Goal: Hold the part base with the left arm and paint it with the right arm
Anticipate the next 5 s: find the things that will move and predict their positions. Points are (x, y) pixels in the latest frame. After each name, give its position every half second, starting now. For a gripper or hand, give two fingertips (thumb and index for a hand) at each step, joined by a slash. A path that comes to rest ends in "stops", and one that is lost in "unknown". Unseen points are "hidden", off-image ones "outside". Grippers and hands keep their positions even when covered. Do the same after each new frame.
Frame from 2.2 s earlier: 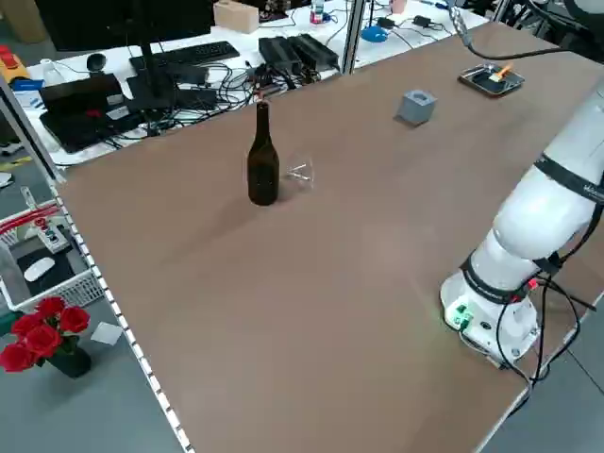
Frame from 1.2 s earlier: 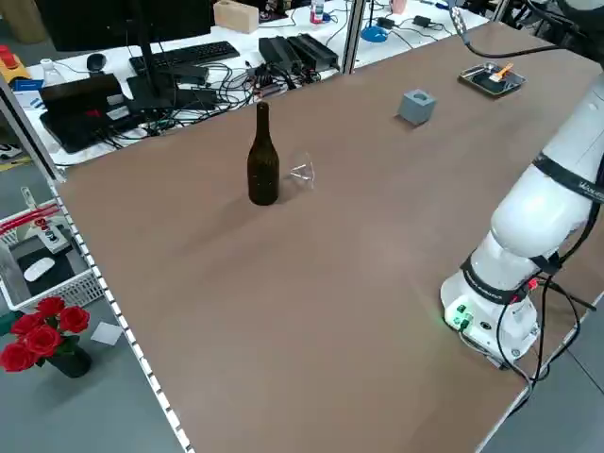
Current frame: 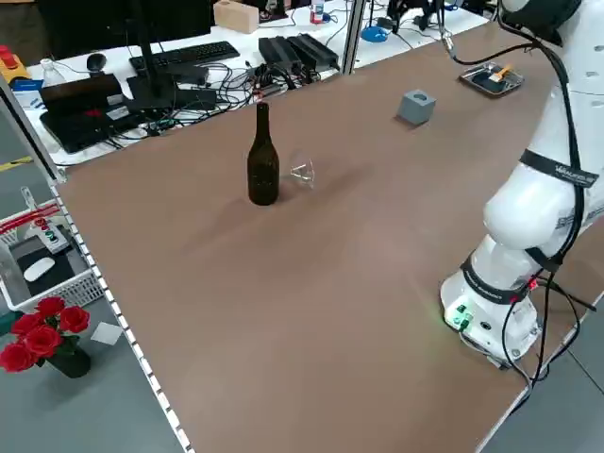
left gripper: (394, 33)/(422, 30) (400, 51)/(421, 51) (406, 68)/(420, 71) (412, 86)/(419, 92) (412, 92)/(419, 97) (412, 97)/(418, 103) stops

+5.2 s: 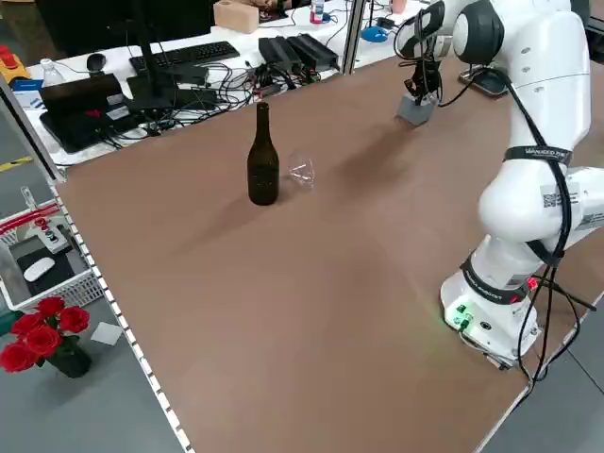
right gripper: (514, 55)/(523, 61) (509, 60)/(518, 67) (503, 65)/(512, 73) (503, 65)/(512, 72) (504, 66)/(511, 71) (504, 66)/(510, 71) (504, 66)/(509, 70) (501, 64)/(505, 68) (497, 63)/(502, 66) (493, 60)/(498, 64) (487, 54)/(491, 58)

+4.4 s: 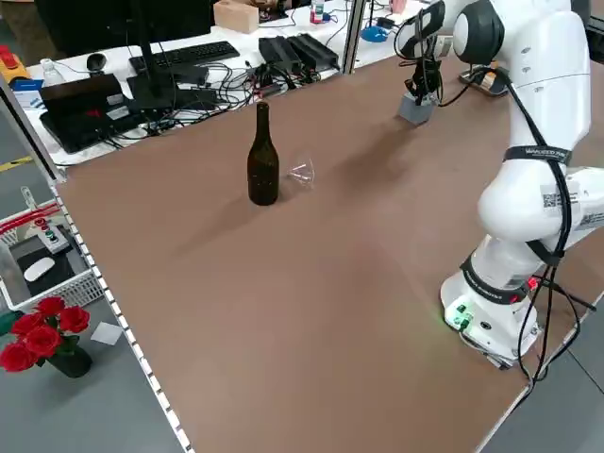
orange-handled paintbrush: (492, 68) hidden hidden hidden hidden hidden (444, 63) hidden hidden hidden hidden
right gripper: (494, 61)/(499, 65) (488, 55)/(493, 59) (481, 49)/(486, 53) (472, 49)/(477, 53) (464, 50)/(468, 54) (456, 53)/(460, 57) (447, 57)/(451, 60) (443, 63)/(447, 67) (439, 69)/(443, 73) (435, 75)/(439, 79) (437, 81)/(441, 86)

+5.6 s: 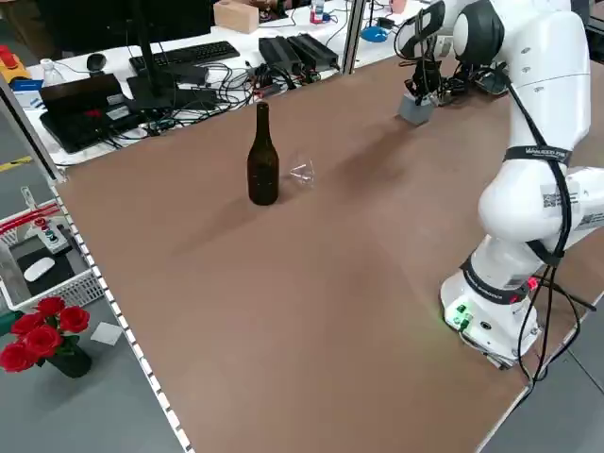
right gripper: (439, 90)/(443, 94) (442, 92)/(446, 96) (445, 93)/(449, 98) (448, 95)/(452, 99) (444, 89)/(448, 93) (440, 82)/(443, 86) (437, 74)/(440, 79) (440, 63)/(444, 67) (455, 57)/(459, 60) (473, 52)/(478, 56) (484, 55)/(489, 59)

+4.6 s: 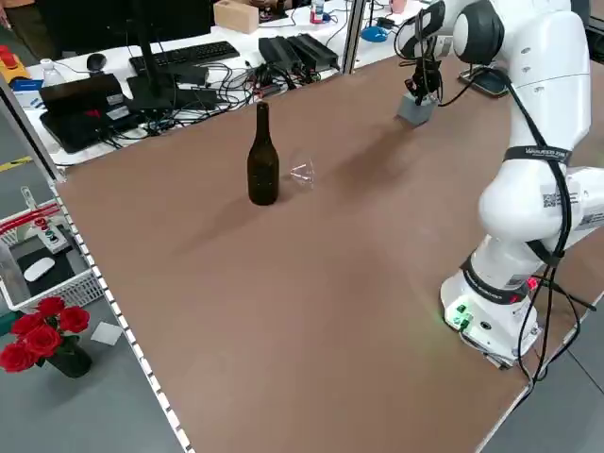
left gripper: (412, 99)/(418, 105) (412, 99)/(418, 105) (412, 99)/(418, 105) (412, 99)/(418, 105) (412, 99)/(418, 105) (413, 93)/(422, 96) (401, 71)/(421, 70) (383, 54)/(412, 53) outside outside outside
right gripper: (477, 51)/(481, 55) (486, 56)/(490, 60) (495, 62)/(500, 65) (504, 67)/(509, 71) (503, 66)/(511, 72) (505, 62)/(515, 70) (514, 51)/(526, 58) (522, 41)/(536, 48) outside outside outside

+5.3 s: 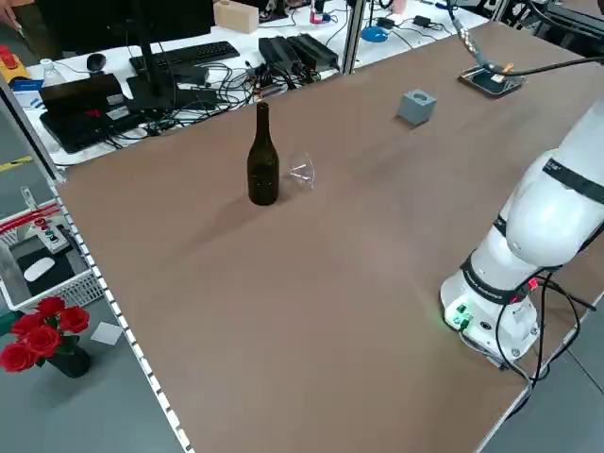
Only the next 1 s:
human hand: (16, 19)/(19, 30) (23, 17)/(25, 29) (30, 16)/(31, 28)

